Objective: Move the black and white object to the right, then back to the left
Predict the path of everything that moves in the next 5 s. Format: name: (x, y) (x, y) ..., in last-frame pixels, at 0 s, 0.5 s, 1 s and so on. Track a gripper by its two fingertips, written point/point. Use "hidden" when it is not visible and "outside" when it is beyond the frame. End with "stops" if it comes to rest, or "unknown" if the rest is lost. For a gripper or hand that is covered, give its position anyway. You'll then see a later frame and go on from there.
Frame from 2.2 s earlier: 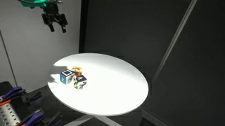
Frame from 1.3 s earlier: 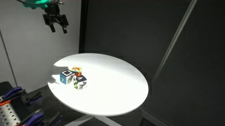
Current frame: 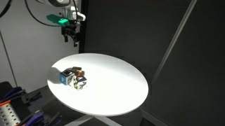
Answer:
gripper: (75, 47)/(67, 43) (82, 54)/(76, 49) (84, 63)/(79, 57) (84, 67)/(80, 62) (84, 68)/(80, 62) (84, 74)/(79, 68) (83, 78)/(79, 72) (82, 82)/(77, 75) (81, 84)/(77, 78) stops

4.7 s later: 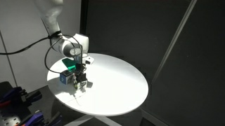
gripper: (81, 84)/(77, 78) (82, 83)/(77, 77) (82, 81)/(77, 75) (81, 77)/(76, 72) (81, 77)/(75, 72) (80, 80)/(74, 74) (80, 81)/(75, 76) (81, 82)/(76, 77) (82, 83)/(76, 78) (81, 83)/(77, 79) (80, 82)/(79, 80)

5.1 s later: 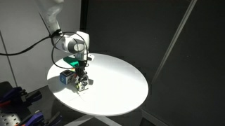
black and white soft cube: (82, 83) (83, 81) (85, 78) (87, 79) (89, 79) (89, 79) (89, 78) (92, 77) (95, 78) (100, 82) (103, 86)
gripper: (81, 82)/(79, 81) (82, 79)/(81, 78) (84, 76)/(83, 76) (87, 76)/(85, 76) (90, 77)/(88, 76) (89, 77)/(87, 77) (90, 75)/(88, 75) (93, 74)/(91, 75) (96, 76)/(95, 76) (102, 79)/(101, 79) (105, 84)/(103, 84)

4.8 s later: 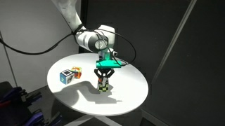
black and white soft cube: (103, 85) (103, 89) (103, 93) stops
gripper: (104, 82)/(102, 82) (104, 87)/(102, 87) (105, 91)/(103, 91) (107, 92)/(102, 92) (111, 90)/(99, 90) (112, 85)/(100, 85) (114, 80)/(101, 80) (113, 82)/(101, 82) (112, 85)/(100, 85) (111, 87)/(99, 87) (110, 88)/(98, 88)

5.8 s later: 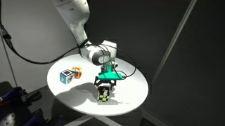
black and white soft cube: (103, 94) (104, 94) (104, 94) (104, 94) (102, 89) (99, 84) (93, 78) (87, 72) (84, 71) (82, 75) (82, 78)
gripper: (110, 90)/(99, 90) (110, 91)/(99, 91) (108, 92)/(102, 92) (106, 91)/(104, 91) (105, 87)/(103, 86) (101, 81)/(99, 81) (94, 75)/(92, 74) (88, 69)/(86, 68) (84, 67)/(82, 67) (83, 72)/(81, 71) (82, 77)/(80, 77)

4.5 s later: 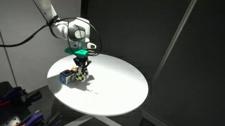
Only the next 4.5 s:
black and white soft cube: (82, 75) (82, 78) (81, 82) (81, 84) stops
gripper: (83, 72)/(81, 72) (82, 77)/(80, 77) (84, 79)/(78, 77) (87, 79)/(77, 76) (87, 78)/(76, 75) (86, 76)/(74, 73) (86, 71)/(74, 69) (81, 68)/(70, 64) (73, 65)/(61, 60) (68, 59)/(56, 54)

